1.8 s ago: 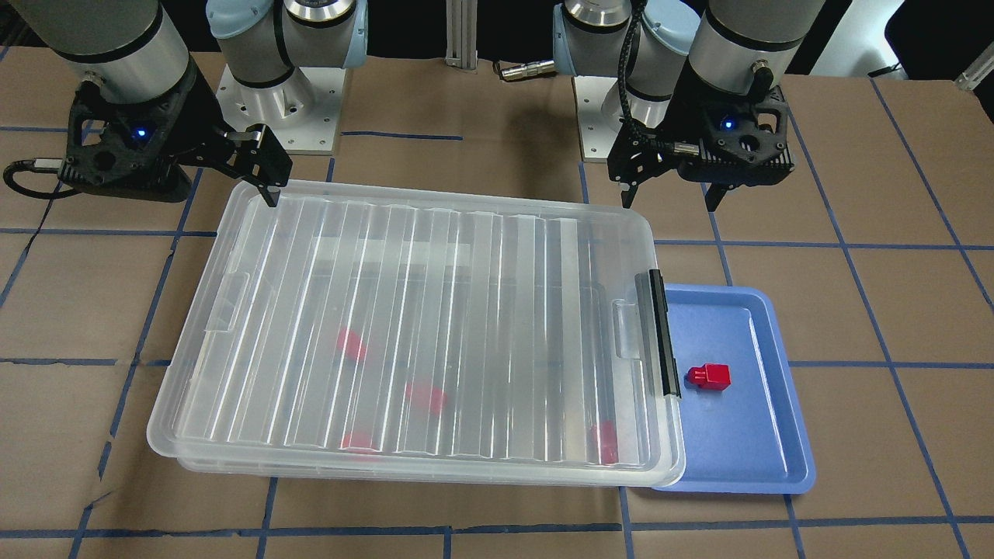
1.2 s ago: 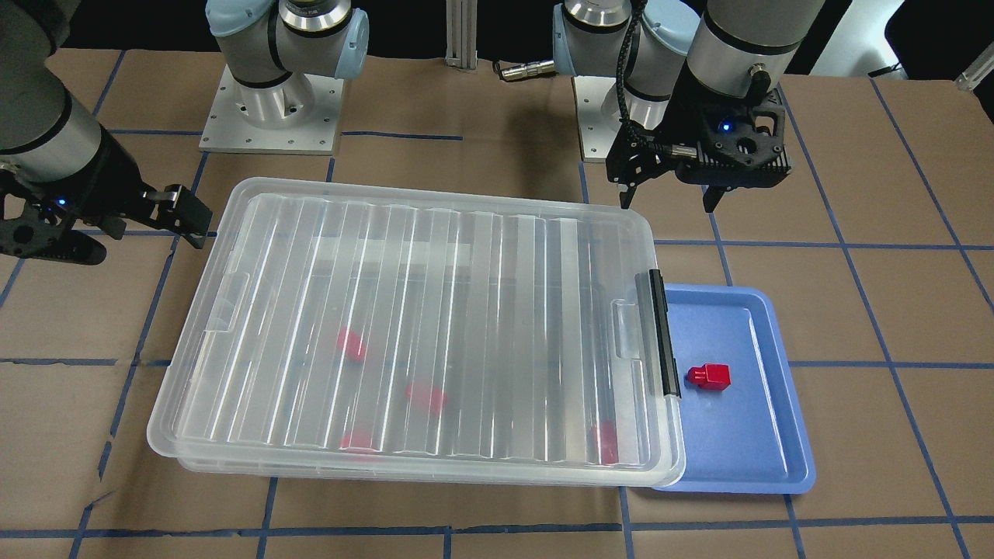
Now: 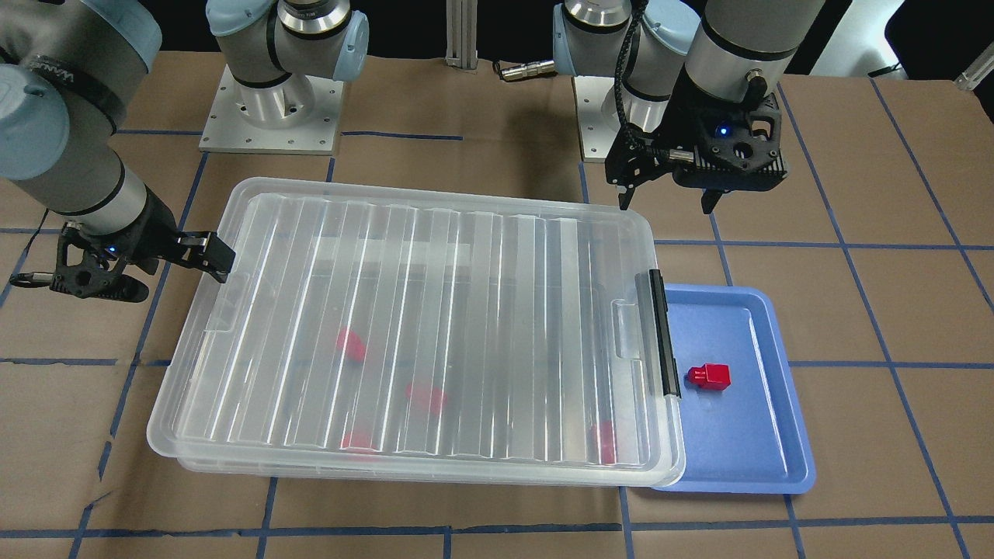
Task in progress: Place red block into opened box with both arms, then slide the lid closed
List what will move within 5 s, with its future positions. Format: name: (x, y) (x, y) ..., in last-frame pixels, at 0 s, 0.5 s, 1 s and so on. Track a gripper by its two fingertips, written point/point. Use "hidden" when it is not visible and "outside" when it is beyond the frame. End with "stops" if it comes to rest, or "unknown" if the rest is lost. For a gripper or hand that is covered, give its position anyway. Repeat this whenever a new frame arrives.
clear plastic lid: (426, 328) (422, 328) (410, 328) (383, 328) (350, 325) (316, 323) (295, 322) (274, 322) (259, 321) stops
robot's left gripper: (699, 210)/(624, 206) (698, 211)/(623, 206) (700, 216)/(625, 203) (709, 229)/(640, 198) (744, 264)/(695, 211) (771, 312)/(745, 253) (757, 363)/(742, 305) (731, 387)/(723, 332) (719, 403)/(713, 349) (711, 401)/(707, 359) (715, 392)/(713, 372)
robot's right gripper: (223, 275)/(158, 267) (220, 277)/(155, 272) (207, 280)/(138, 281) (181, 278)/(112, 282) (156, 276)/(86, 280) (128, 271)/(58, 274) (106, 267)/(36, 268) (79, 267)/(7, 267) (61, 265)/outside (58, 260)/outside (56, 237)/outside

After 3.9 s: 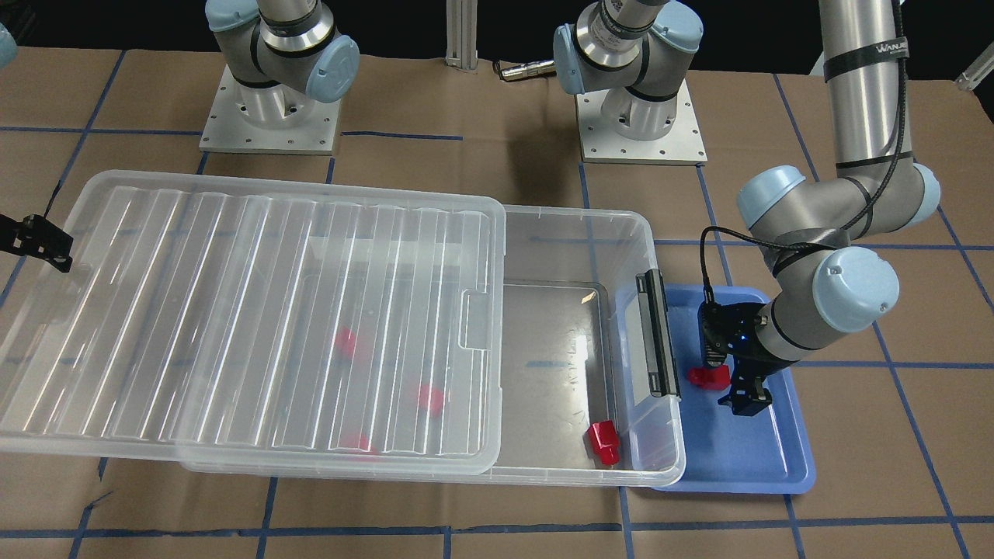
red block: (708, 377) (711, 377) (714, 376) (715, 362) (711, 318) (707, 273) (656, 285) (604, 299) (565, 314) (559, 331) (557, 344)
robot's left gripper: (721, 400)/(716, 346) (713, 404)/(708, 354) (712, 393)/(710, 371) (721, 368)/(719, 346) (727, 309)/(723, 286) (713, 288)/(708, 264) (636, 285)/(631, 261) (583, 302)/(579, 278) (571, 326)/(567, 304) (565, 342)/(562, 322) (561, 359)/(558, 339)
robot's right gripper: (64, 266)/outside (58, 262)/outside (54, 247)/outside (81, 220)/(4, 214) (135, 197)/(51, 186) (233, 184)/(147, 178) (259, 180)/(177, 178) stops

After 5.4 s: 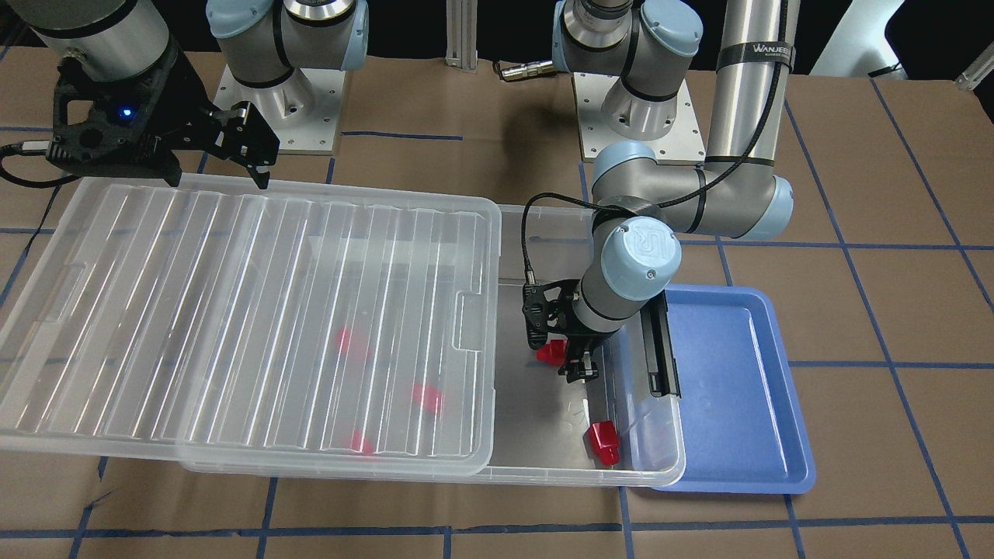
clear plastic lid: (255, 321) (255, 321) (255, 321) (255, 321) (255, 321) (255, 321) (255, 322) (257, 322) (262, 324) (277, 326) (297, 328)
robot's left gripper: (564, 371)/(558, 333) (578, 363)/(569, 307) (597, 310)/(585, 246) (627, 269)/(601, 203) (653, 258)/(597, 205) (690, 253)/(611, 225) (706, 225)/(626, 218) stops
robot's right gripper: (262, 182)/(182, 179) (261, 180)/(180, 177) (237, 186)/(156, 182) (116, 197)/(34, 191) outside outside (16, 250)/outside (35, 247)/outside (55, 248)/outside (74, 252)/(9, 244) (88, 254)/(21, 249)

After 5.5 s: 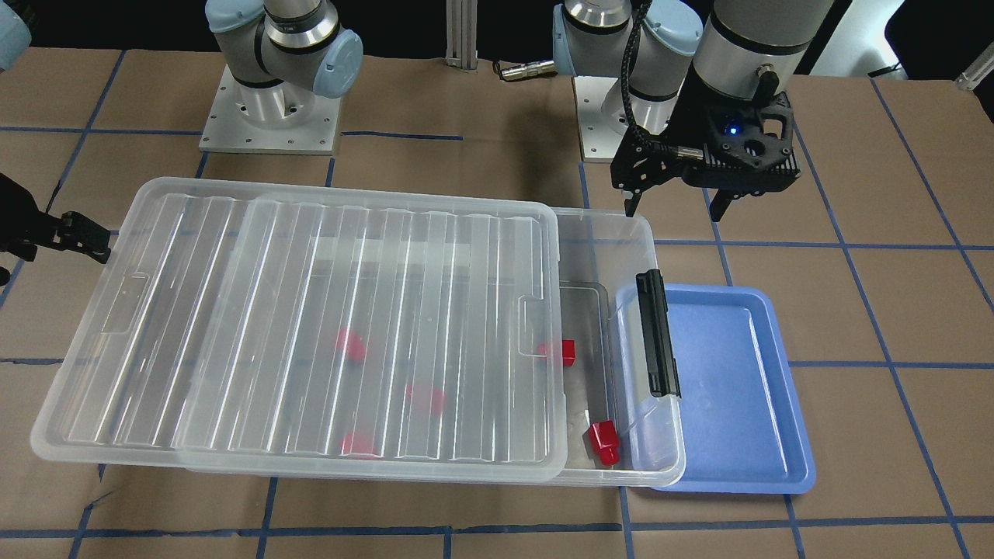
clear plastic lid: (320, 329) (346, 329) (372, 329) (396, 329) (414, 328) stops
robot's right gripper: (107, 257)/(39, 255) (128, 260)/(62, 259) (154, 260)/(88, 260) (177, 256)/(113, 256) (199, 256)/(134, 258) (186, 252)/(117, 254) (174, 222)/(96, 220) (256, 203)/(174, 196) (278, 200)/(197, 193) stops

